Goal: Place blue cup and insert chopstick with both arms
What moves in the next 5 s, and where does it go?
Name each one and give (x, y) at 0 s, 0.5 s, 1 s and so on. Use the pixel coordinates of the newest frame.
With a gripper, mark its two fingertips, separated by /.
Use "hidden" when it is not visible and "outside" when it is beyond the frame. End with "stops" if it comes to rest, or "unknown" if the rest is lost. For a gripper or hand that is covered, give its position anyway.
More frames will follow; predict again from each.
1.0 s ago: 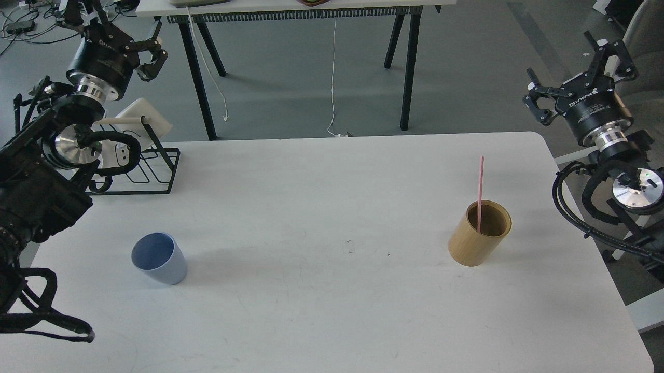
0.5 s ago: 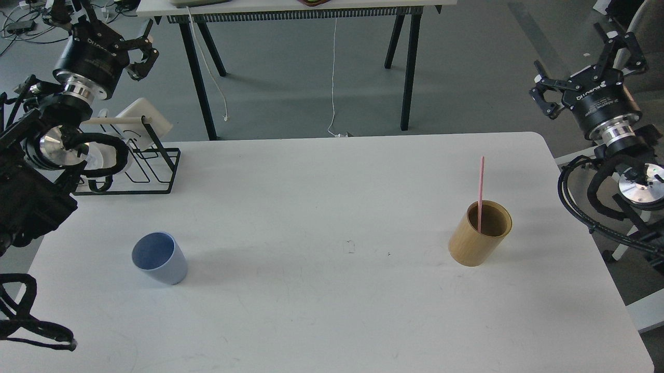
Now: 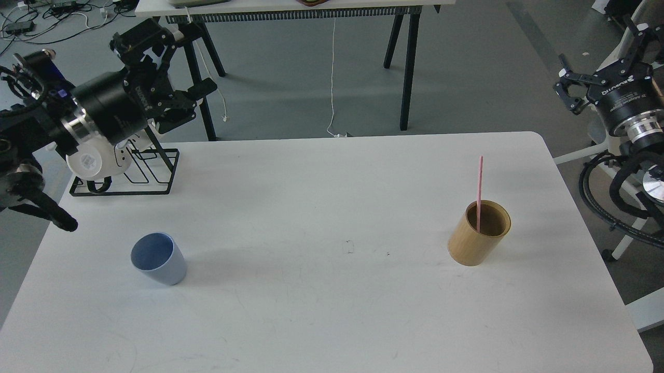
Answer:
blue cup: (159, 258) (159, 258) (159, 258) (159, 258) (159, 258) (227, 254) (301, 249) (345, 260) (349, 265) stops
robot's left gripper: (197, 25)/(214, 75) (176, 155)/(154, 161) (138, 222)/(114, 209) (140, 234)/(123, 221) (141, 240)/(140, 240) (159, 192)/(159, 191) (299, 195)/(299, 195) (344, 242)/(343, 239) (352, 233)/(334, 202) (351, 93)/(324, 98) outside/(210, 19)
robot's right gripper: (617, 21)/(559, 55) (640, 12)/(578, 47) (641, 5)/(578, 40) outside/(584, 35) outside/(590, 34) outside/(593, 31) outside/(611, 20) outside/(615, 18) outside/(625, 20) (660, 5)/(617, 58) (555, 55)/(563, 87)

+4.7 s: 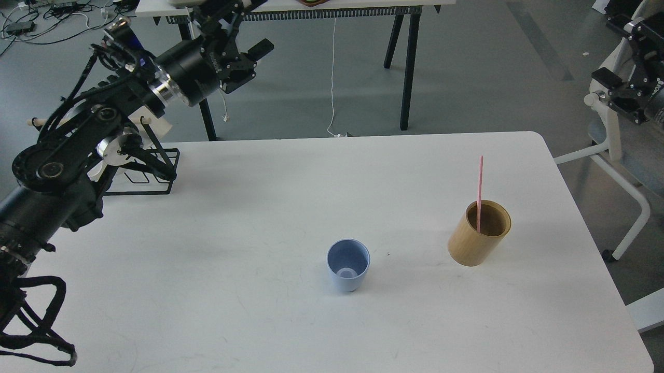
pink chopstick: (480, 205) (480, 205) (480, 205) (486, 200) (508, 176) (512, 134) (417, 168) (359, 200) (355, 222) (349, 233) (349, 233)
robot's left gripper: (281, 14)/(282, 57) outside/(167, 24) outside/(157, 23) outside/(155, 22) outside/(152, 23) outside/(146, 22) outside/(140, 20) outside/(138, 19) outside/(134, 19) outside/(131, 19) outside/(145, 20)
robot's right gripper: (617, 20)/(599, 69) (497, 133)/(526, 131) (477, 189)/(494, 183) (475, 186)/(482, 183) (475, 182)/(475, 182) (524, 66)/(524, 66) (377, 137)/(377, 137) (354, 173)/(355, 173) (345, 203)/(355, 199) (359, 131)/(387, 127) outside/(478, 6)

